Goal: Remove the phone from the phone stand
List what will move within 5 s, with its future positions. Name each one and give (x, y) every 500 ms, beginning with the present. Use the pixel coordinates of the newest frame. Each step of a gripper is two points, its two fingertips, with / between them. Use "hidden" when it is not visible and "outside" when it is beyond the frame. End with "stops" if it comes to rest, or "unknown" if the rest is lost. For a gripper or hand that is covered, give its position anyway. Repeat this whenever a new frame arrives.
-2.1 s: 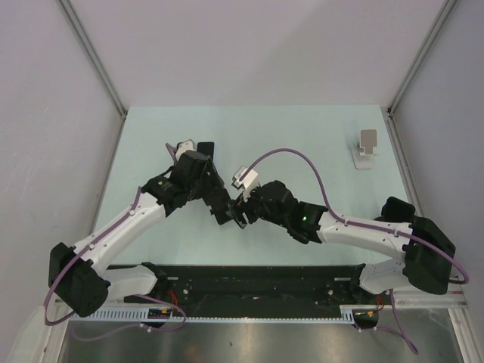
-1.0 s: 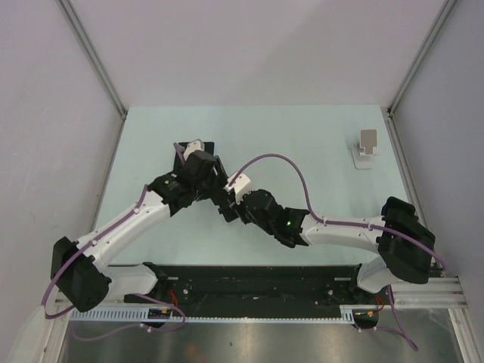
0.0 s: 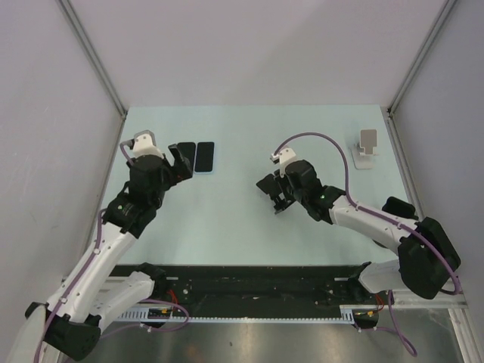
black folding phone stand: (275, 194) (283, 212) (280, 211) (276, 209) (272, 208) (269, 207) (262, 208) (260, 209) stops
robot's left gripper: (160, 169)/(187, 160) (161, 173)/(189, 168) (209, 194)/(229, 187) (242, 204)/(257, 194) (254, 200)/(261, 194) (256, 197)/(259, 194) (250, 195)/(253, 193) stops
robot's right gripper: (282, 184)/(286, 182) (289, 202)/(292, 201) (290, 203)/(294, 202) (283, 201)/(287, 199) (279, 198)/(283, 197) (278, 199)/(281, 198) (269, 209)/(286, 201) (250, 206)/(272, 193) (251, 212)/(272, 198) (250, 206)/(266, 196) (249, 206)/(265, 195)

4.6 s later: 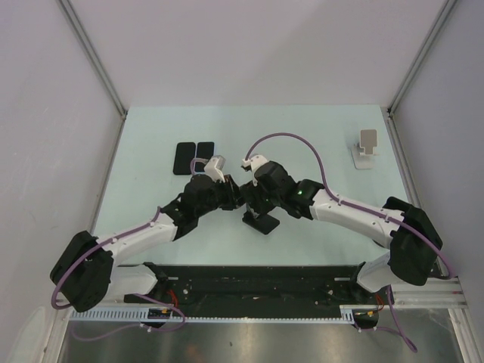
black folding phone stand: (259, 211) (258, 210) (257, 210) (274, 200) (320, 177) (365, 166) (380, 171) (378, 176) stops
robot's left gripper: (248, 195)/(252, 195) (248, 195)/(251, 195) (247, 194)/(251, 194) (232, 184)/(248, 187) (171, 163)/(197, 167) (154, 173)/(183, 175) stops
robot's right gripper: (250, 206)/(265, 195) (249, 206)/(265, 195) (249, 207)/(265, 195) (259, 202)/(275, 191) (320, 167)/(340, 164) (369, 160)/(390, 160) (374, 166)/(394, 165) (372, 174)/(391, 172) stops

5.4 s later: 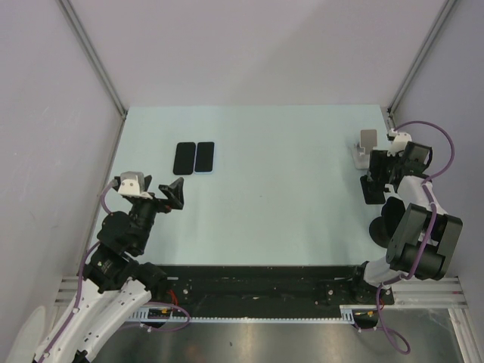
black round-base phone stand: (391, 225) (391, 225) (391, 225) (391, 225) (391, 225) (391, 225) (391, 225) (391, 225) (390, 226) (388, 230) (385, 235)
black phone: (396, 216) (396, 216) (396, 216) (396, 216) (396, 216) (396, 216) (396, 216) (396, 216) (395, 216) (391, 218) (386, 220)
robot's right gripper: (369, 172)/(393, 172) (376, 162)/(404, 165) (400, 155)/(432, 168) (389, 187)/(423, 198) (388, 189)/(422, 198) (381, 187)/(414, 194) (379, 188)/(412, 196) (395, 189)/(427, 207) (393, 190)/(422, 208) (382, 194)/(409, 210) (386, 200)/(404, 211)

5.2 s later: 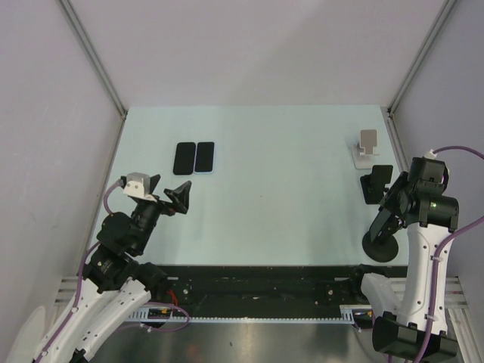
black round-base phone stand: (383, 237) (366, 231) (320, 209) (276, 199) (263, 198) stops
black phone: (384, 221) (364, 216) (311, 196) (266, 189) (255, 190) stops
robot's left gripper: (161, 175)/(190, 181) (163, 175)/(191, 181) (167, 175)/(196, 182) (179, 177)/(205, 187) (192, 180)/(217, 190) (216, 182)/(241, 192) (237, 176)/(265, 181) (242, 174)/(271, 178) (244, 170)/(271, 178) (246, 173)/(269, 183) (248, 174)/(268, 183)
robot's right gripper: (386, 203)/(398, 210) (380, 204)/(384, 206) (312, 183)/(316, 182) (260, 178)/(262, 176) (250, 177)/(257, 171) (265, 158)/(289, 146) (309, 163)/(332, 166) (305, 171)/(328, 172) (292, 180)/(312, 173) (289, 183)/(308, 174) (277, 193)/(288, 183)

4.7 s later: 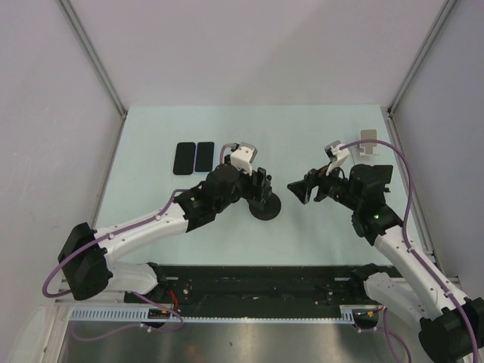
black round-base phone stand: (263, 198) (262, 200) (262, 203) (262, 206) (261, 210) (260, 210) (264, 207) (276, 199) (287, 197) (298, 194) (298, 194)
black phone: (255, 190) (254, 192) (253, 195) (253, 198) (251, 202) (249, 205) (252, 204) (247, 195) (228, 185) (211, 174) (222, 161)
robot's left gripper: (249, 173)/(269, 181) (246, 176)/(266, 184) (247, 178)/(267, 187) (245, 180)/(264, 189) (243, 184)/(259, 196) (244, 189)/(258, 202) (257, 189)/(270, 205) (235, 169)/(253, 180) (192, 168)/(214, 171) (199, 160)/(220, 163) (213, 146)/(232, 148)
robot's right gripper: (288, 185)/(304, 176) (268, 199)/(277, 189) (260, 199)/(265, 193) (262, 201)/(265, 197) (260, 205)/(263, 201) (262, 204)/(264, 200) (264, 199)/(267, 196) (280, 190)/(284, 188) (294, 185)/(300, 183) (292, 183)/(315, 176) (301, 184)/(326, 176)

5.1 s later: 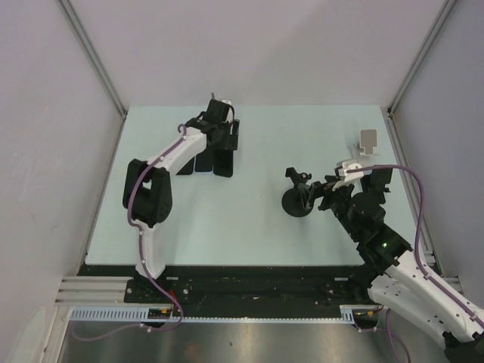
robot's left gripper: (214, 145)/(233, 146) (218, 141)/(236, 142) (219, 146)/(237, 147) (217, 148)/(236, 148) (218, 147)/(235, 147) (217, 145)/(237, 145) (215, 140)/(237, 139) (237, 171)/(260, 172) (239, 168)/(261, 167) (236, 164)/(258, 163) (215, 136)/(240, 132)
robot's right gripper: (300, 184)/(325, 176) (299, 186)/(323, 178) (299, 186)/(324, 179) (299, 186)/(323, 179) (299, 186)/(324, 178) (299, 186)/(323, 178) (300, 188)/(324, 181) (301, 190)/(325, 184) (302, 190)/(326, 183) (295, 179)/(321, 175) (288, 184)/(315, 180)

